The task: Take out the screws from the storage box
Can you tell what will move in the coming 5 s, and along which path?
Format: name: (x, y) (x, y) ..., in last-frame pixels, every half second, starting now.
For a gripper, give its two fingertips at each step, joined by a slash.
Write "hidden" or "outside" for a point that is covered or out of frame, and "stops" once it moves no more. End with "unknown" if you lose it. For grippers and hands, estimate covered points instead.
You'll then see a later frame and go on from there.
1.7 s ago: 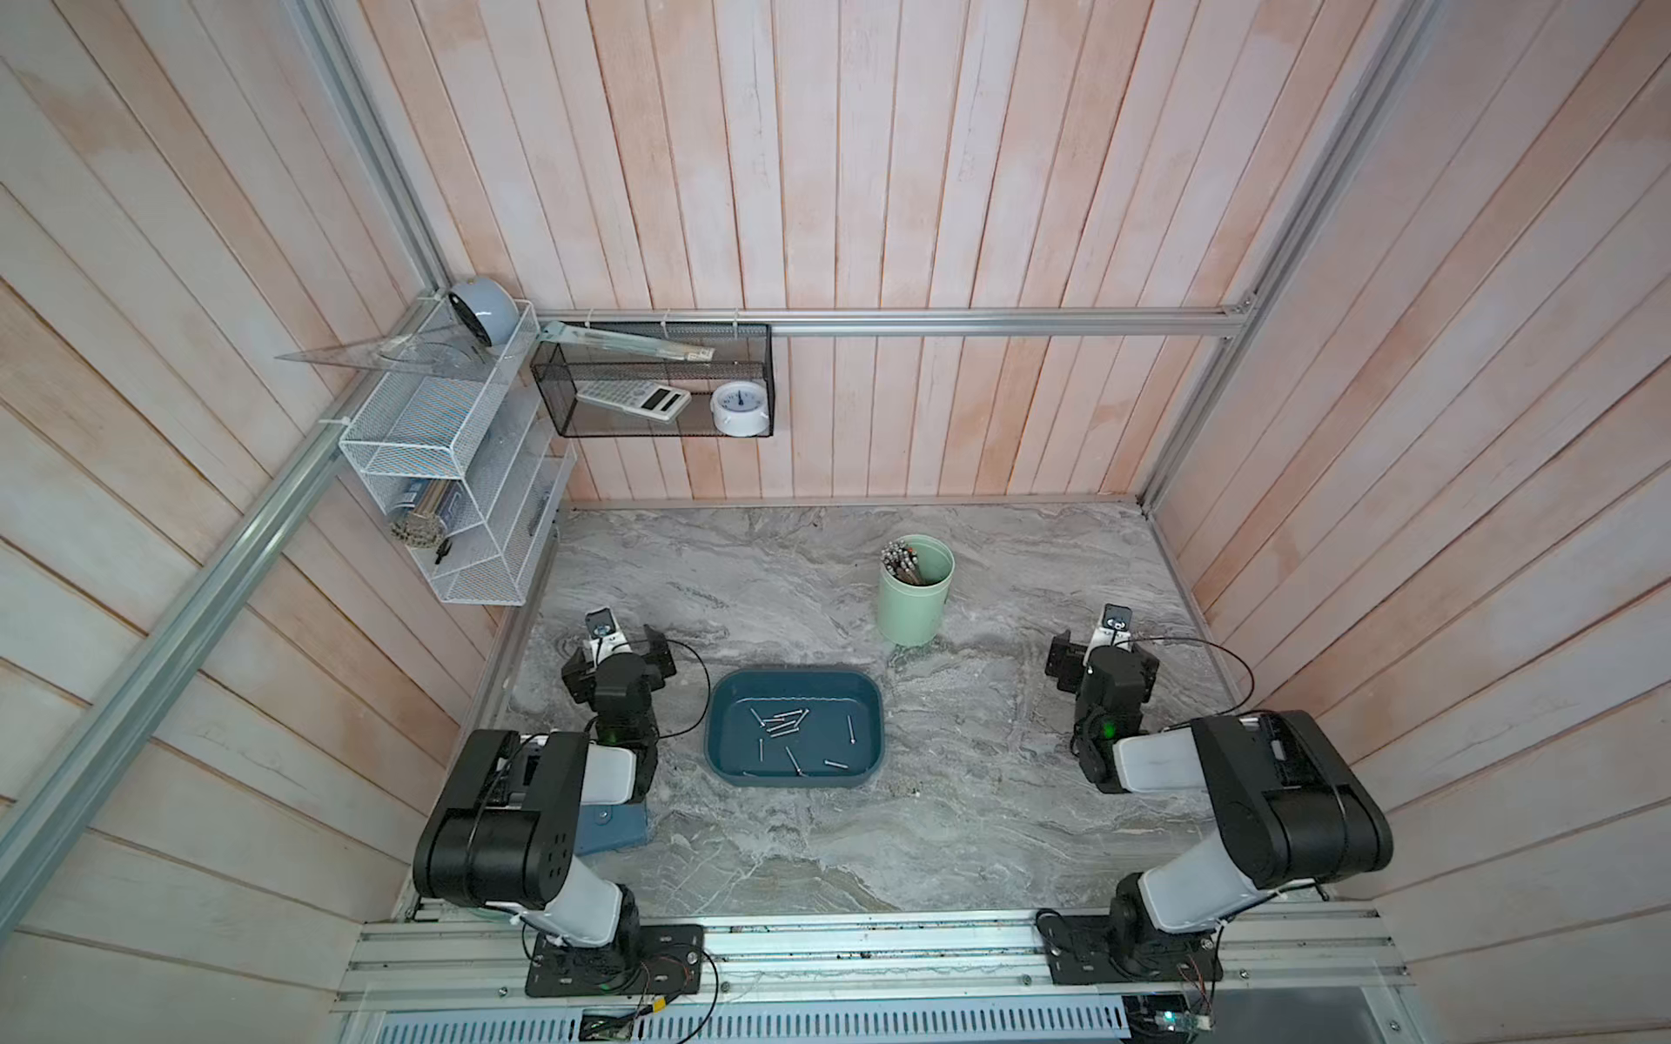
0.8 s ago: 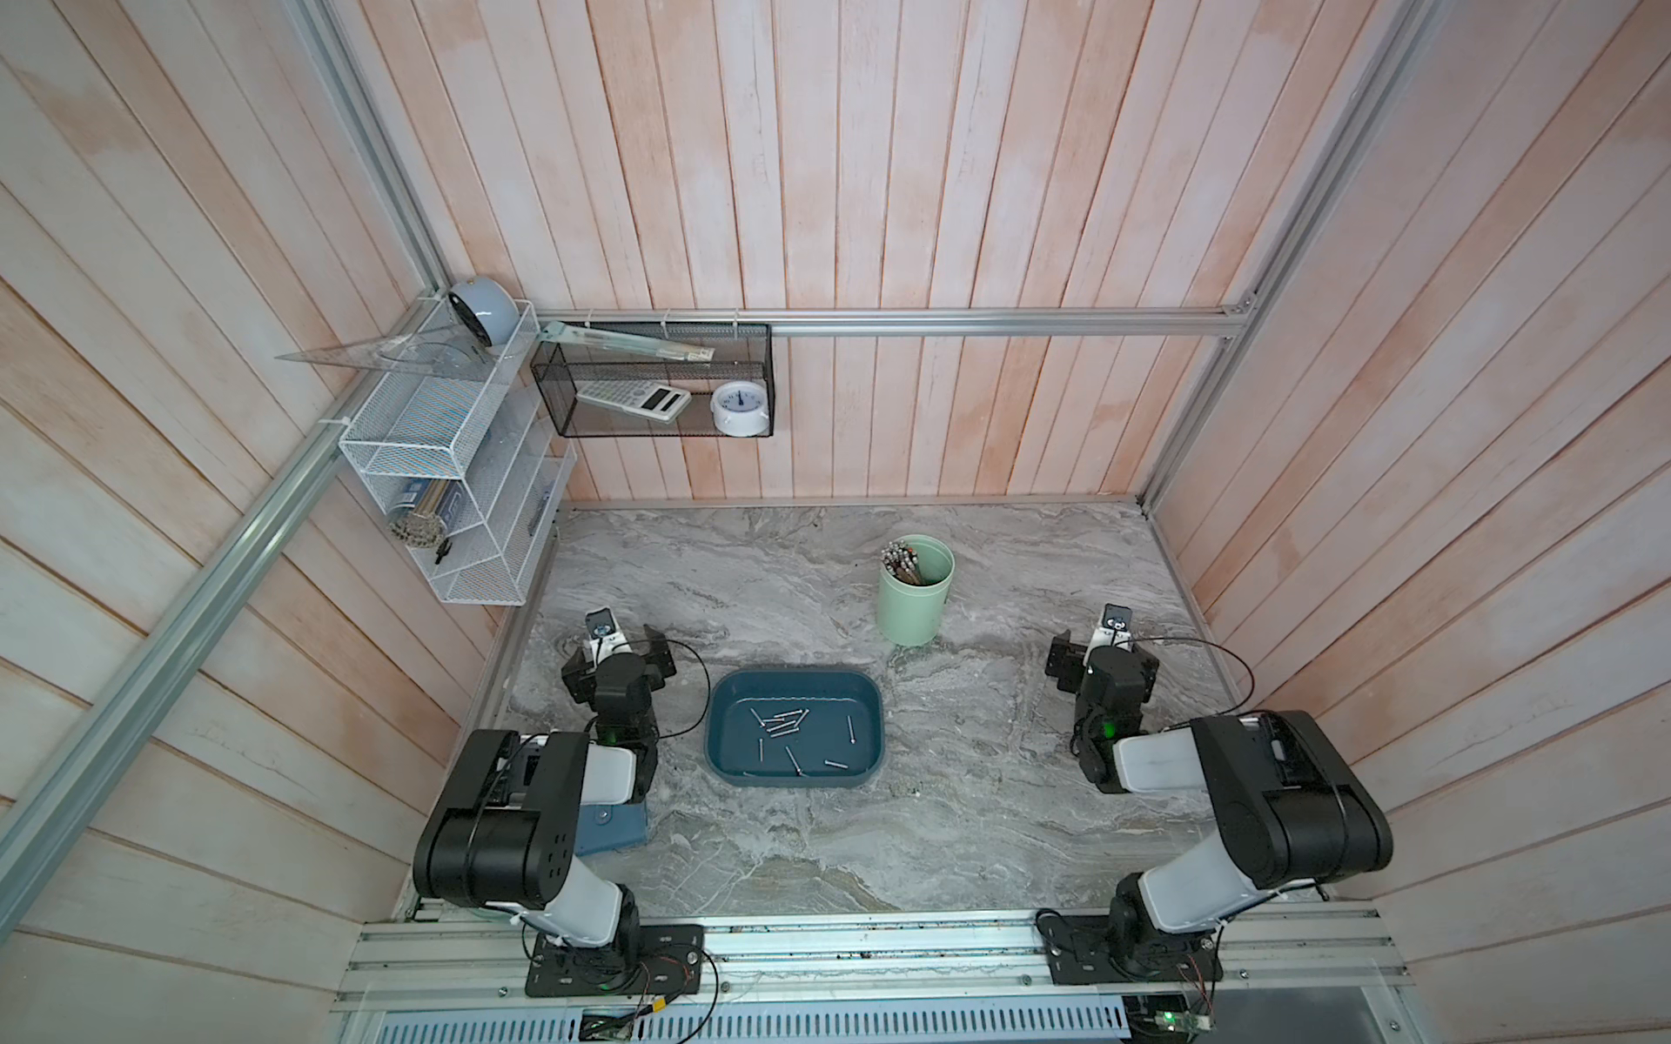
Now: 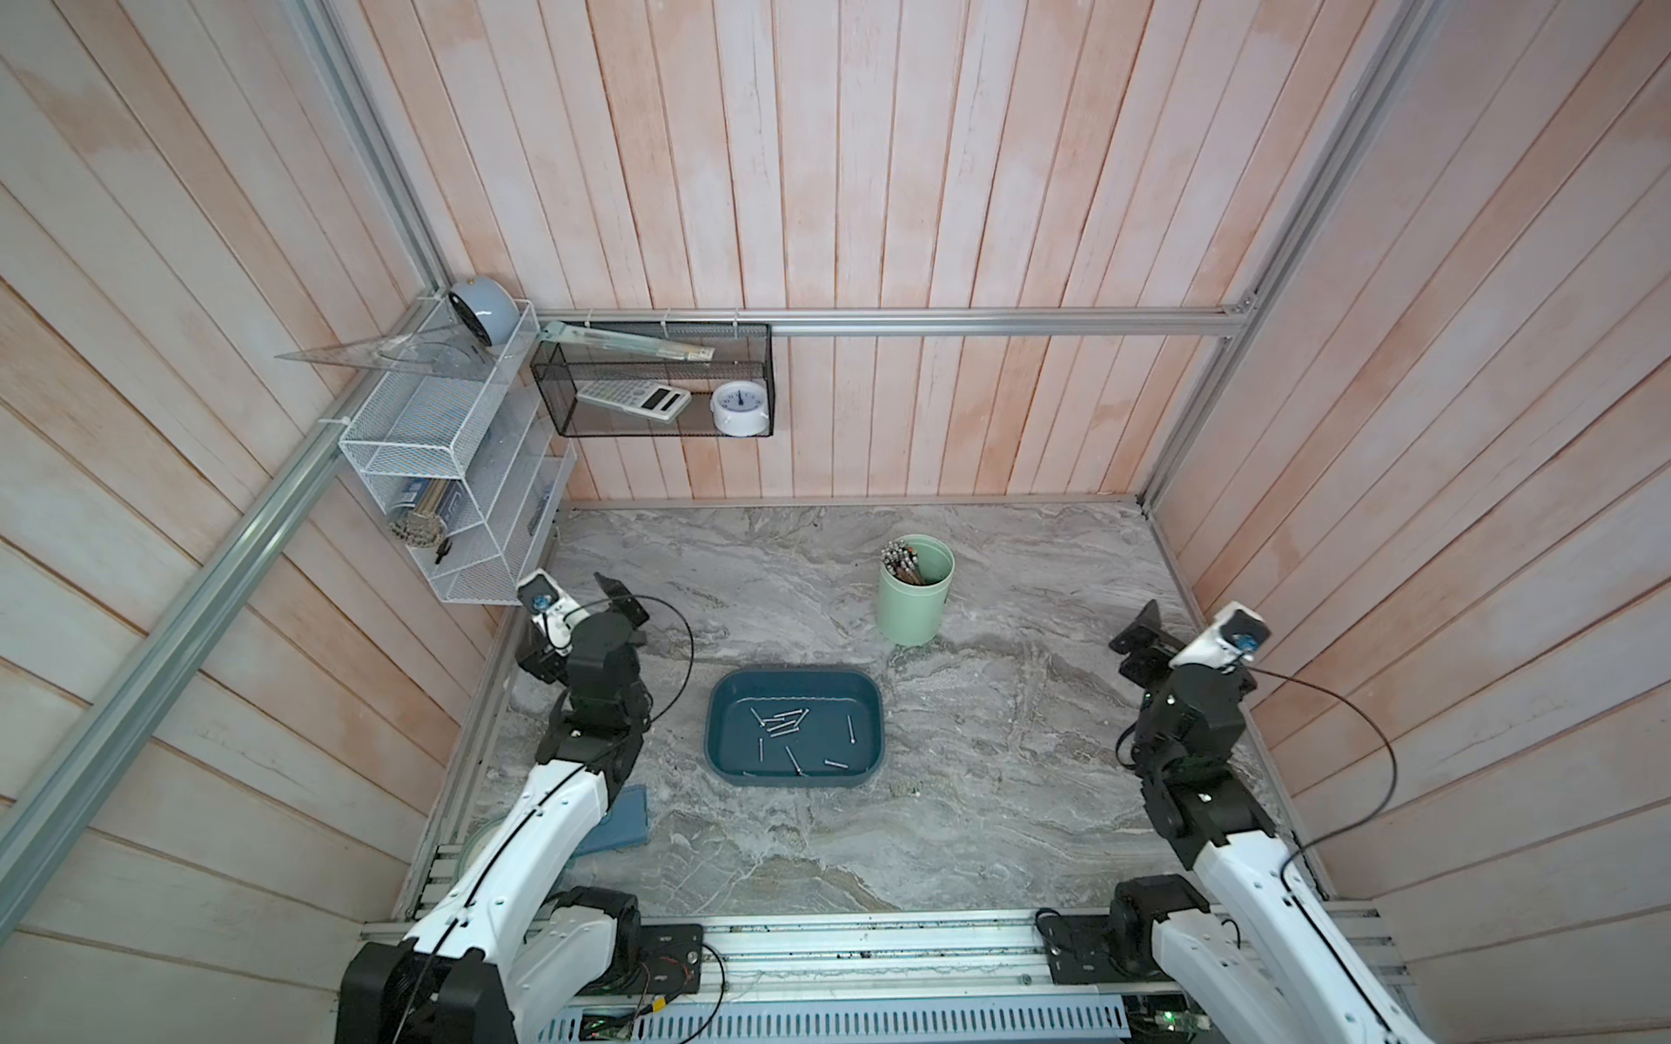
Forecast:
teal storage box: (796, 726) (796, 726) (796, 726) (796, 726) (796, 726) (826, 718) (863, 707) stops
silver screw: (789, 715) (789, 715) (789, 715) (789, 715) (789, 715) (816, 709) (849, 698) stops
silver screw: (783, 723) (783, 723) (783, 723) (783, 723) (783, 723) (811, 716) (843, 707) stops
silver screw: (776, 723) (776, 723) (776, 723) (776, 723) (776, 723) (803, 715) (835, 703) stops
silver screw: (757, 718) (757, 718) (757, 718) (757, 718) (757, 718) (777, 716) (811, 706) (825, 697) stops
robot's left gripper: (534, 625)/(598, 579) (590, 648)/(654, 615) (617, 671)/(672, 633) (642, 667)/(692, 629) (669, 686)/(715, 652) (690, 699)/(736, 672) (716, 708)/(762, 688) (731, 690)/(778, 676) (755, 669)/(796, 657) (748, 668)/(787, 652) (753, 650)/(789, 635)
robot's right gripper: (1148, 603)/(1217, 643) (1120, 654)/(1171, 702) (967, 693)/(1010, 715) (871, 670)/(915, 684) (866, 697)/(895, 704) (890, 705)/(909, 711) (936, 679)/(953, 687) (937, 672)/(957, 679) (929, 653)/(952, 656) (861, 691)/(878, 690) (867, 691)/(882, 692)

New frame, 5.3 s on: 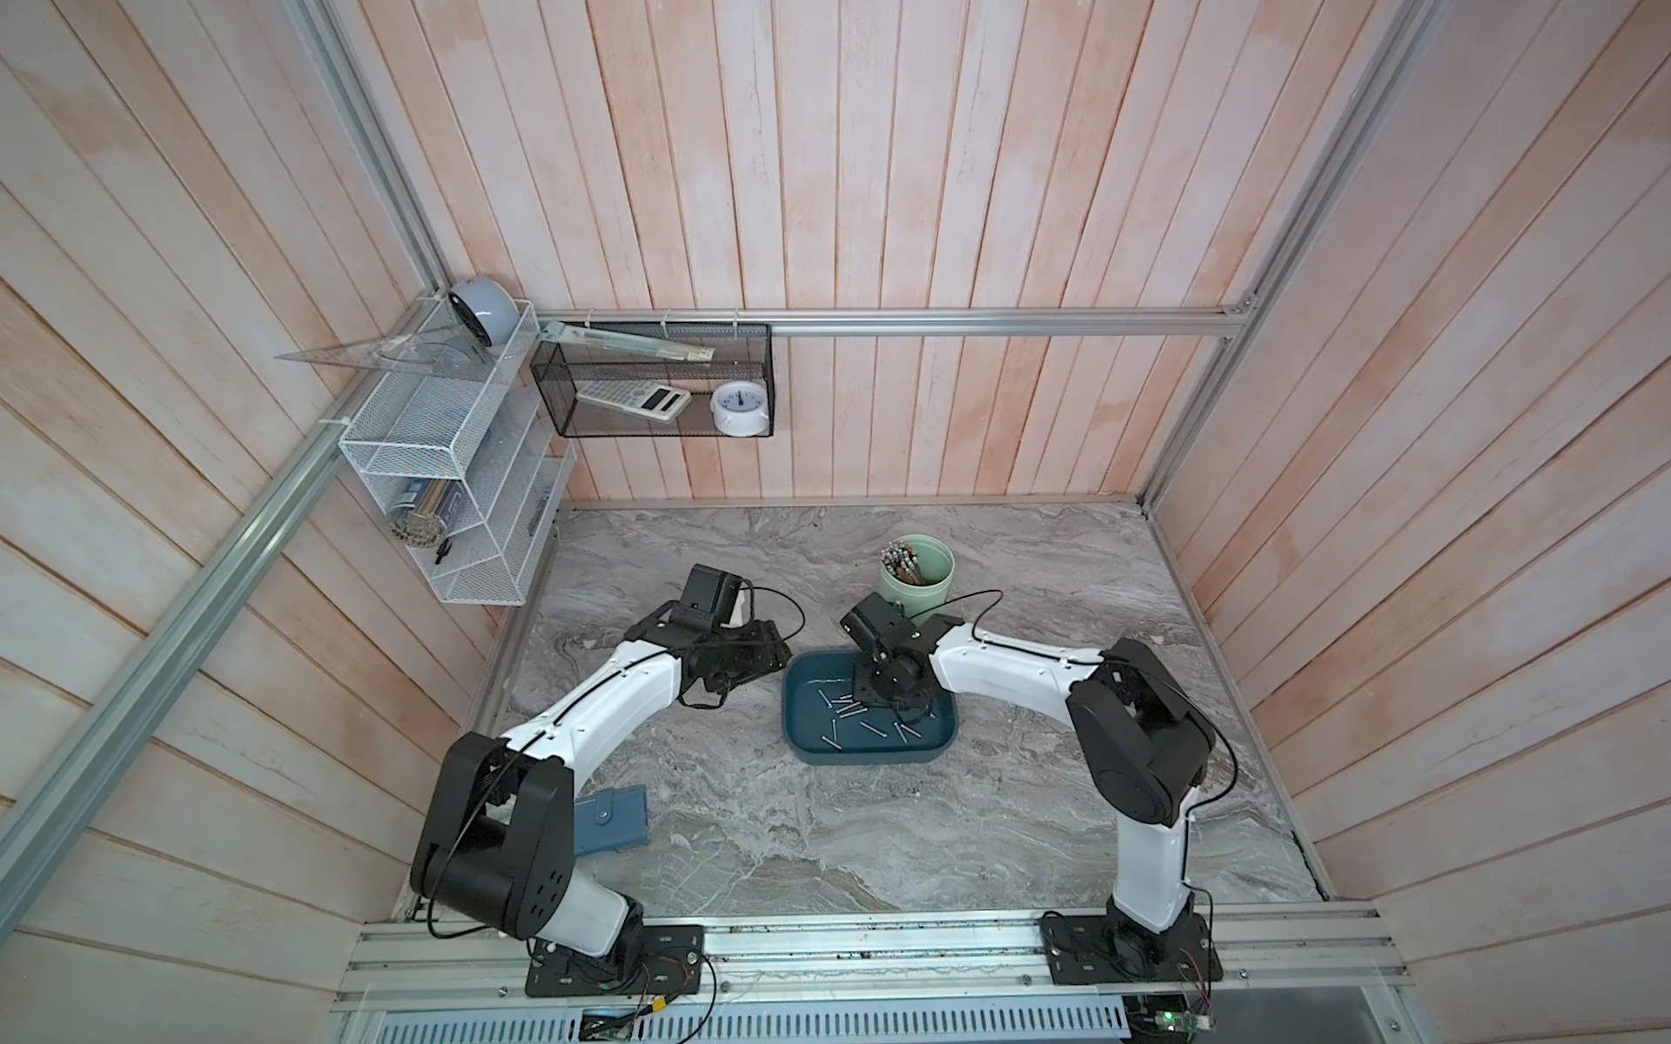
robot's right gripper: (867, 693)/(881, 695) (866, 695)/(880, 697) (856, 685)/(874, 687) (856, 684)/(875, 686) (851, 683)/(874, 684) (858, 690)/(883, 684) (847, 687)/(870, 680) (843, 685)/(866, 678) stops

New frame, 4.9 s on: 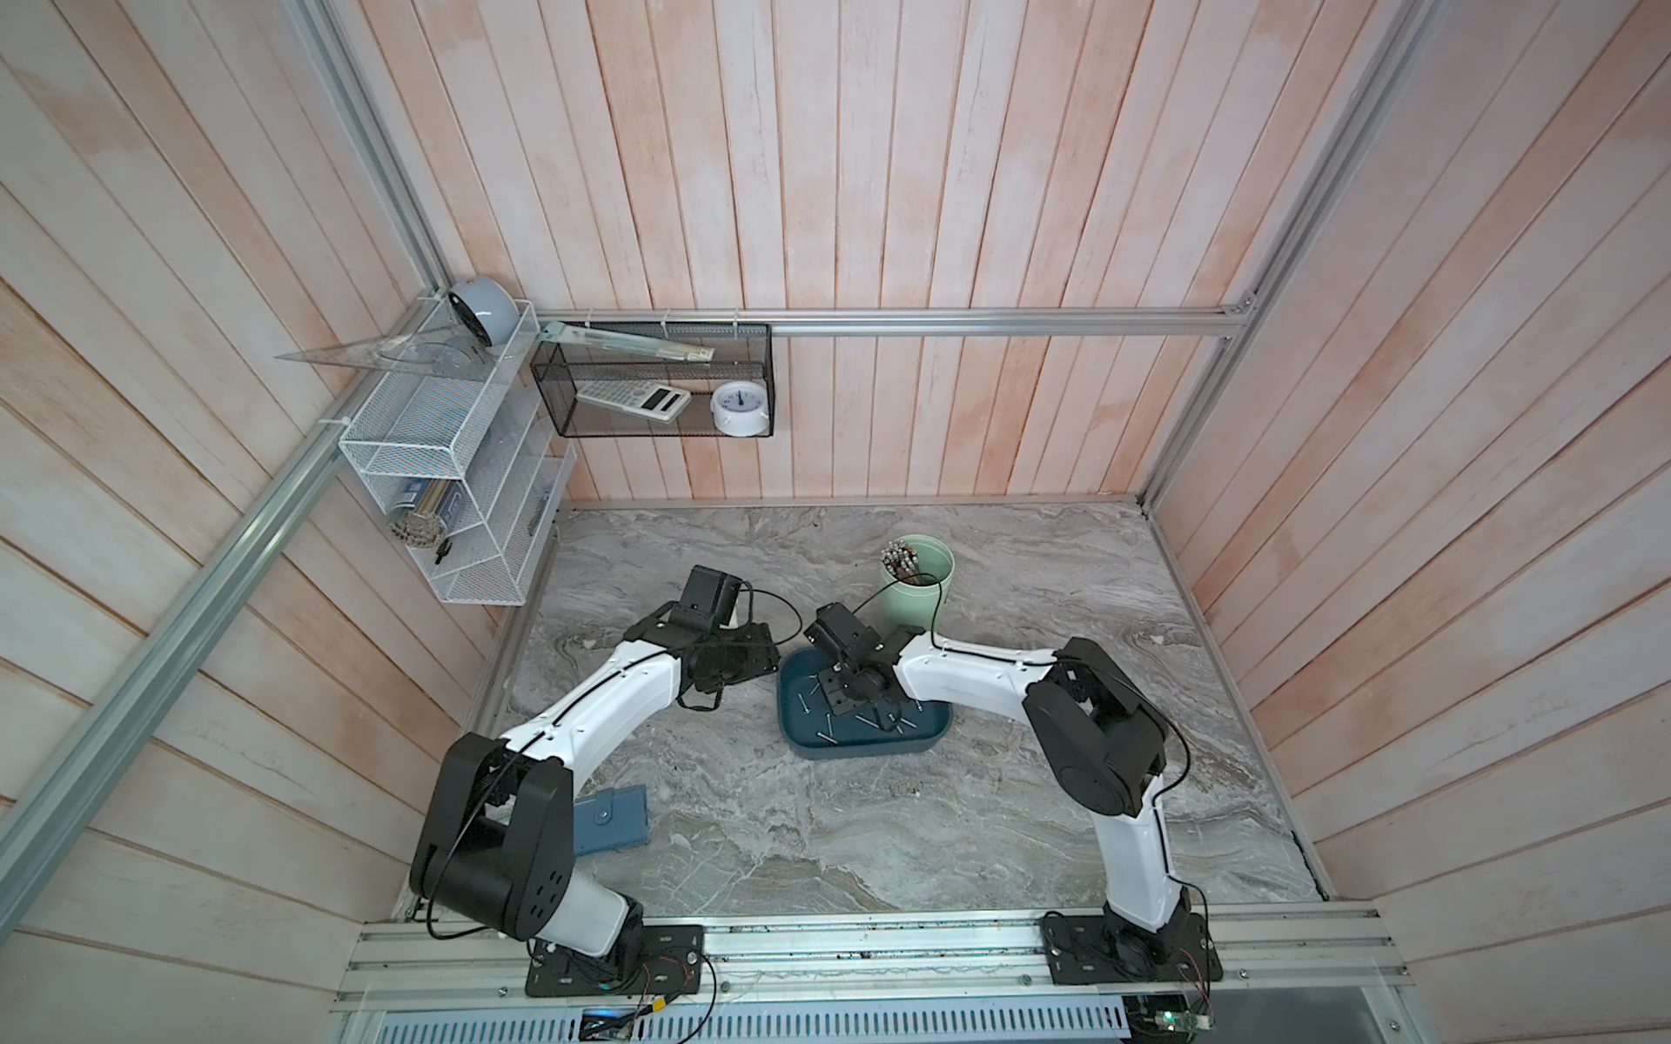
robot's right gripper: (835, 691)/(855, 682) (832, 690)/(848, 683) (837, 687)/(844, 684) (840, 689)/(852, 684) (847, 686)/(851, 684) (865, 667)/(870, 666) (918, 649)/(923, 649) (1009, 669)/(1014, 670) (990, 709)/(995, 710) (985, 707)/(996, 709) (978, 661)/(997, 667)

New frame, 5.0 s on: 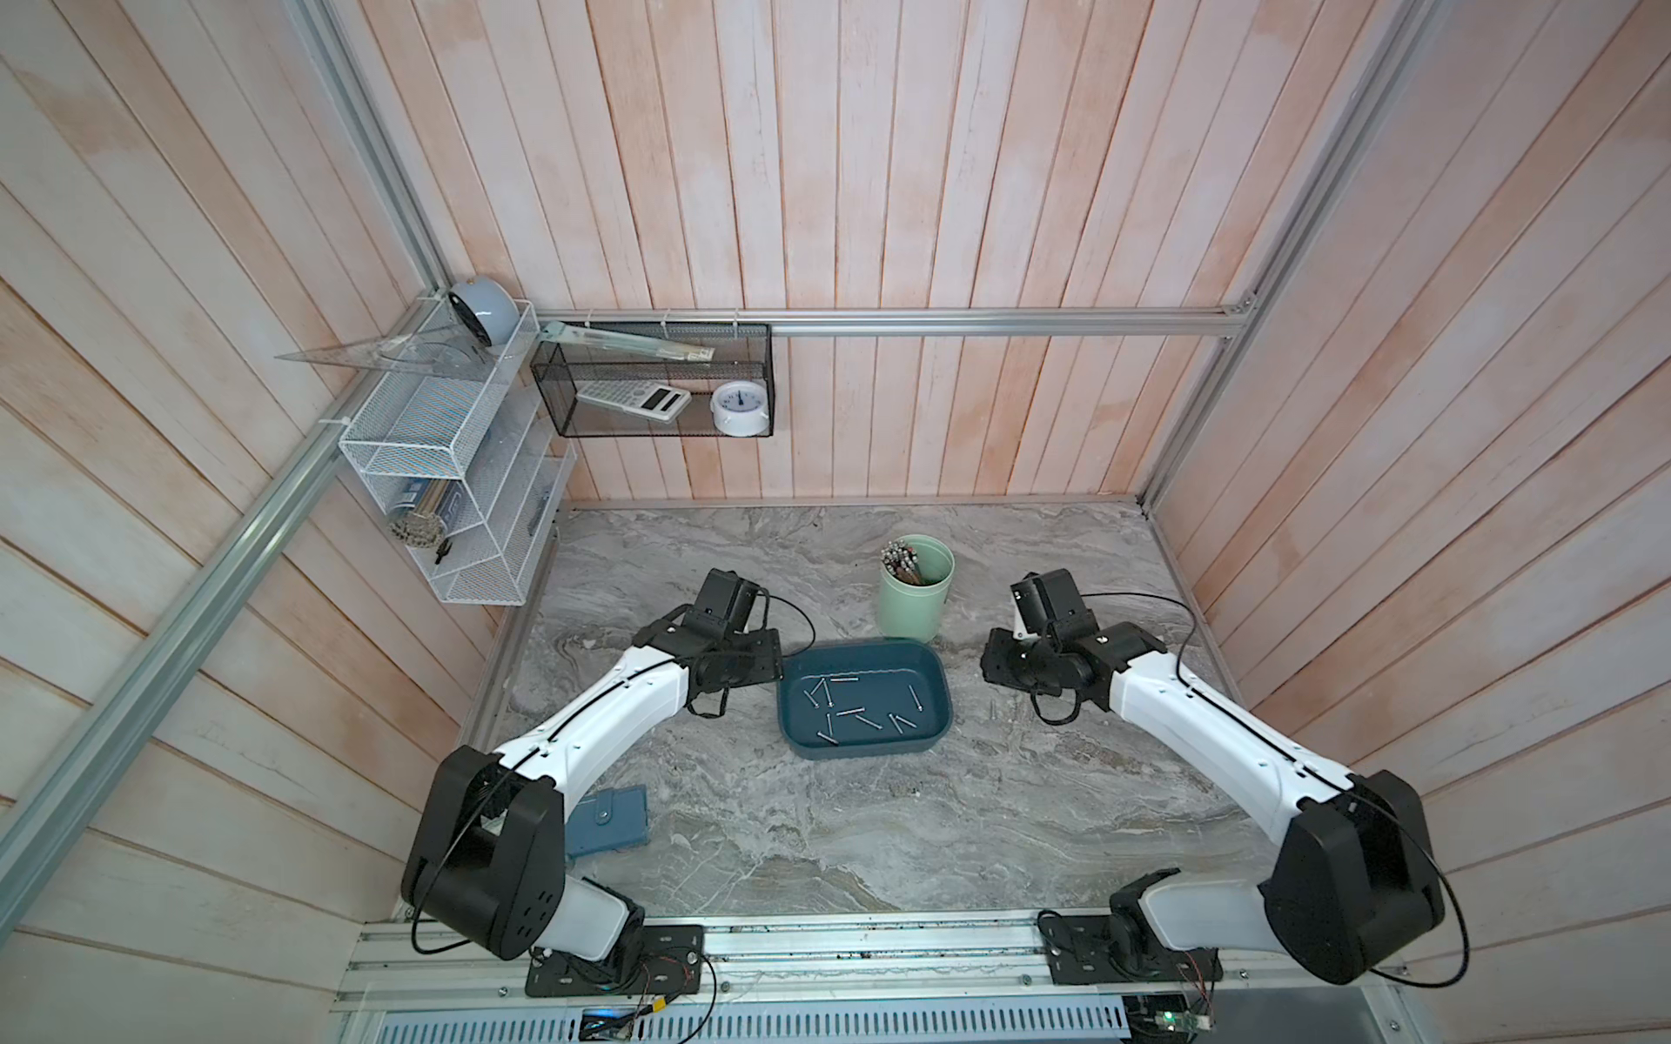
silver screw: (828, 694) (828, 694) hidden hidden hidden hidden hidden hidden hidden hidden (974, 718)
robot's right gripper: (981, 662)/(1000, 668) (827, 670)/(846, 667) (820, 693)/(836, 690) (823, 692)/(833, 690) (828, 690)/(832, 689) (831, 657)/(836, 656) (937, 656)/(943, 656) (1000, 681)/(1006, 682) (981, 716)/(986, 717) (975, 714)/(985, 716) (971, 653)/(985, 657)

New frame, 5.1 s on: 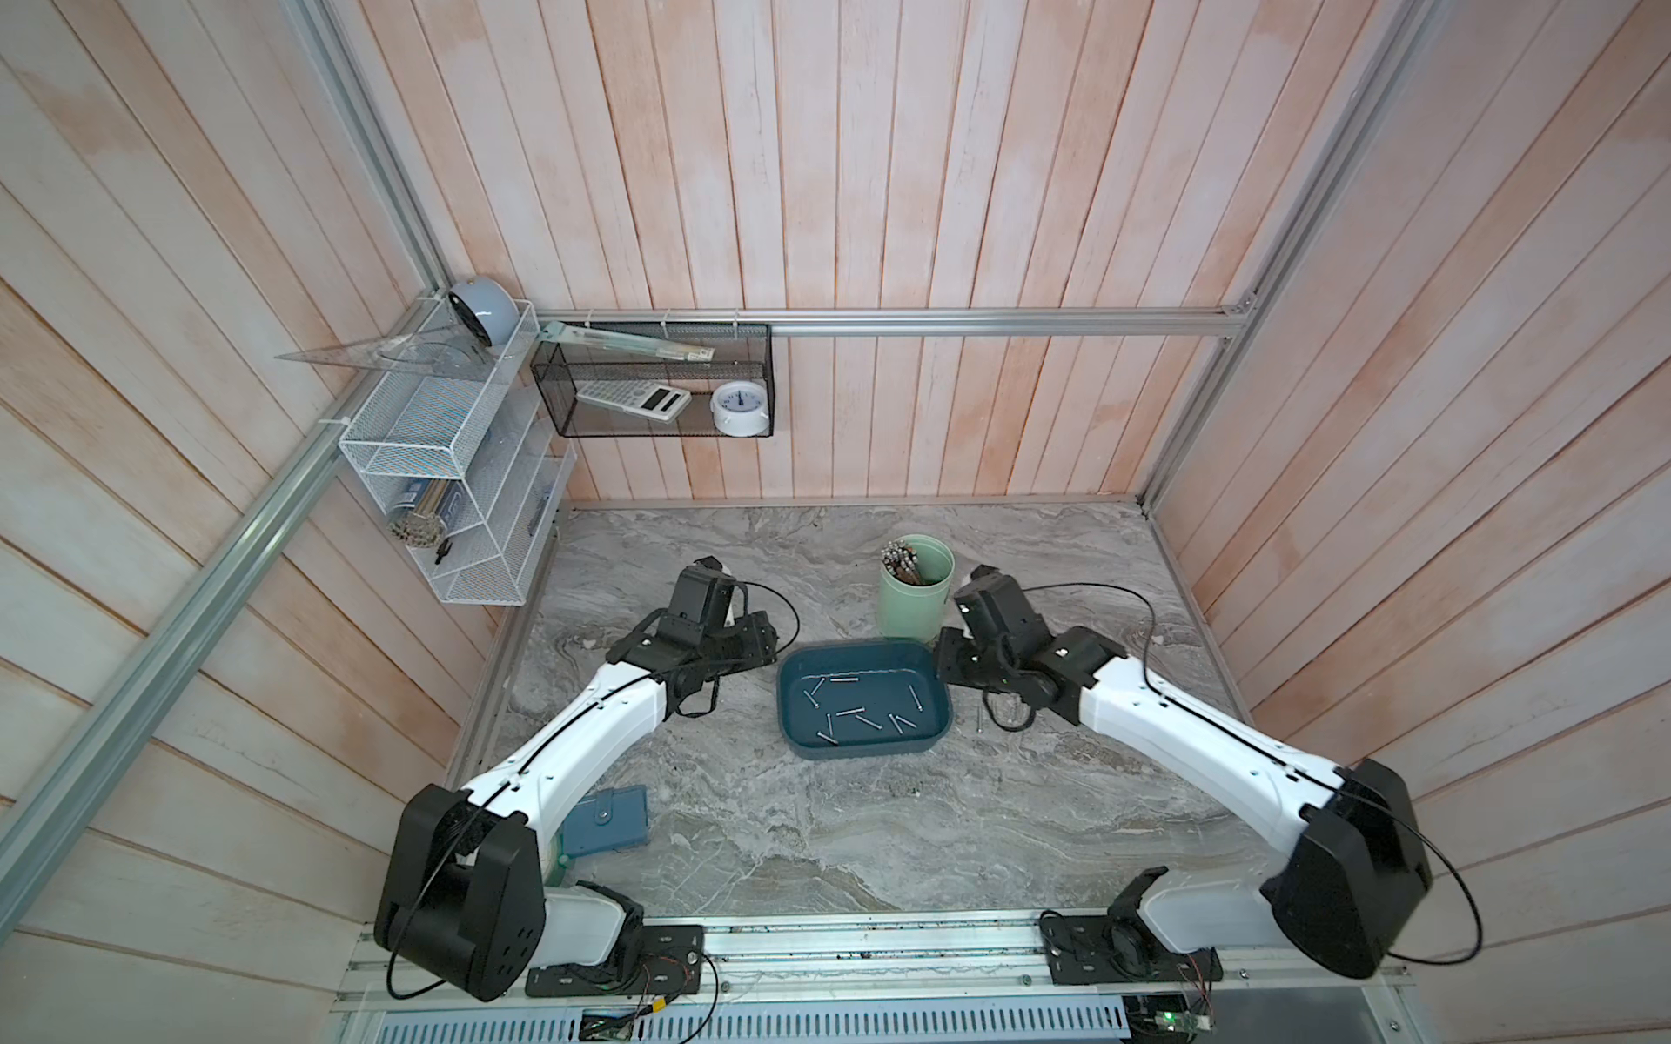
robot's left gripper: (732, 647)/(775, 635) (708, 637)/(753, 623) (701, 634)/(746, 619) (701, 634)/(746, 619) (703, 634)/(747, 619) (704, 635)/(749, 620) (732, 647)/(774, 634) stops
robot's right gripper: (933, 654)/(950, 657) (807, 666)/(825, 666) (806, 686)/(823, 686) (809, 685)/(822, 686) (818, 685)/(826, 686) (825, 687)/(830, 687) (832, 661)/(836, 661) (921, 654)/(926, 654) (1012, 679)/(1017, 681) (991, 721)/(997, 722) (982, 727)/(993, 729)

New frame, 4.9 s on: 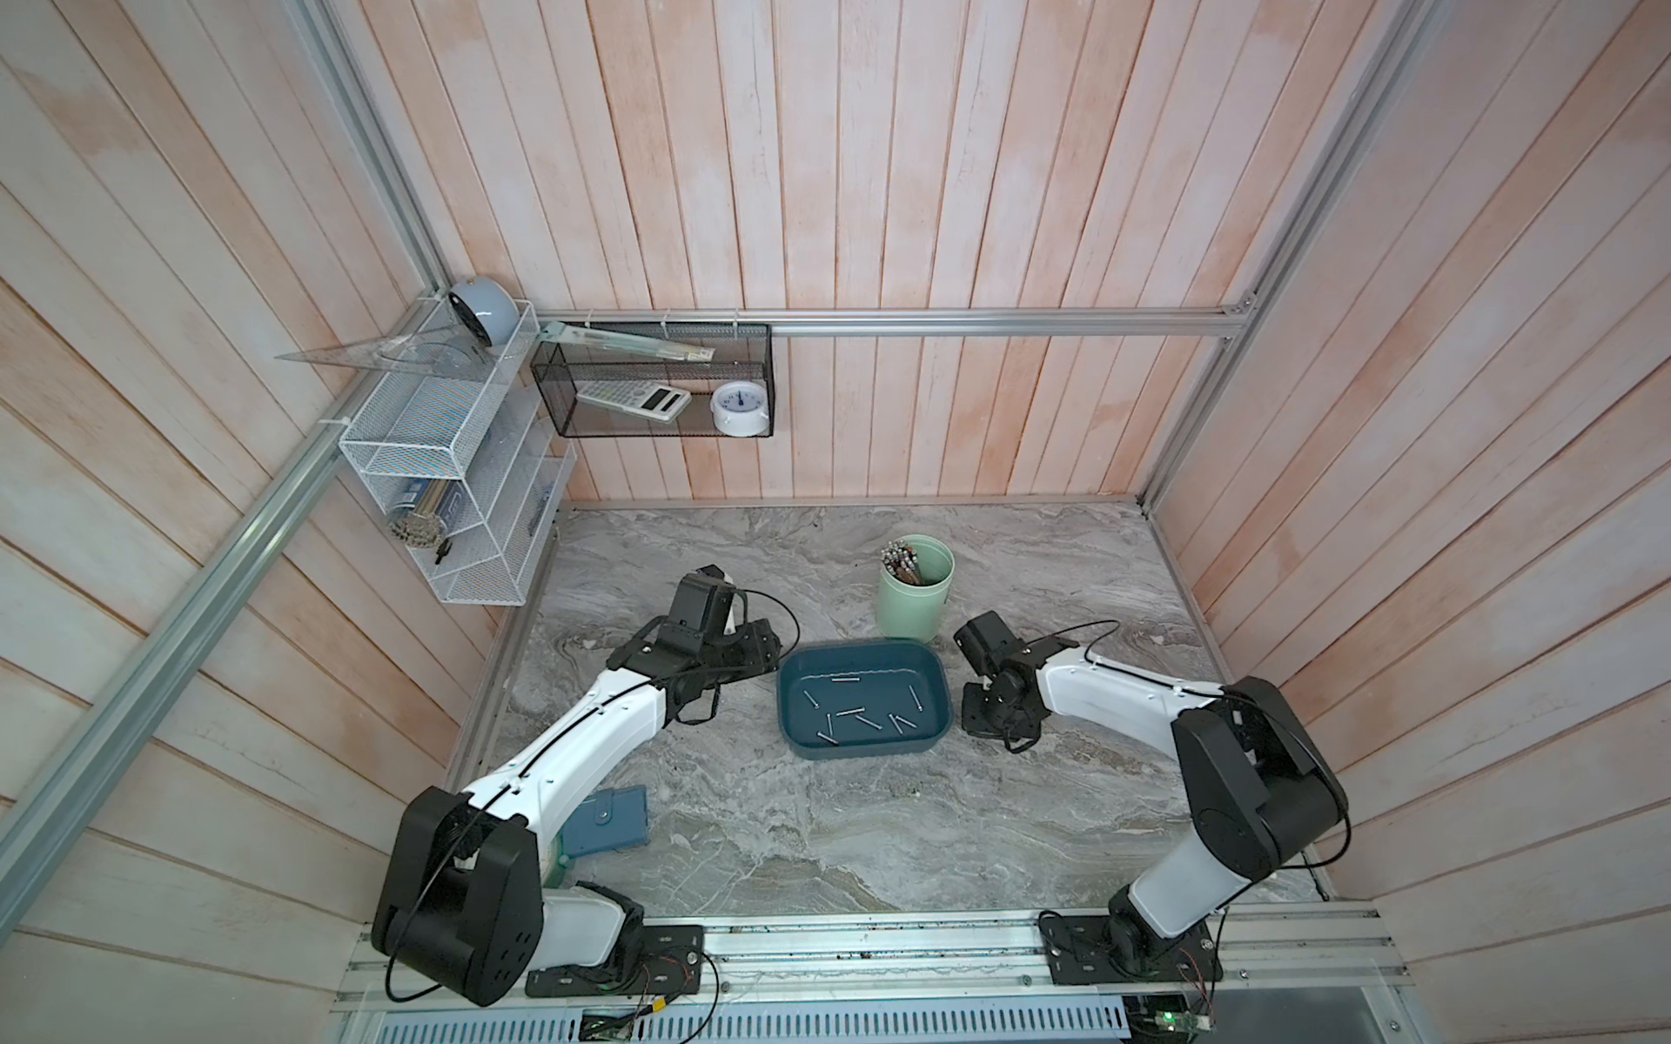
robot's right gripper: (983, 727)/(992, 728) (984, 702)/(997, 704) (881, 676)/(902, 673) (805, 685)/(822, 679) (801, 710)/(815, 704) (812, 707)/(821, 703) (822, 704)/(827, 702) (814, 679)/(819, 676) (952, 673)/(958, 674) (1000, 712)/(1007, 713) (977, 730)/(984, 731)

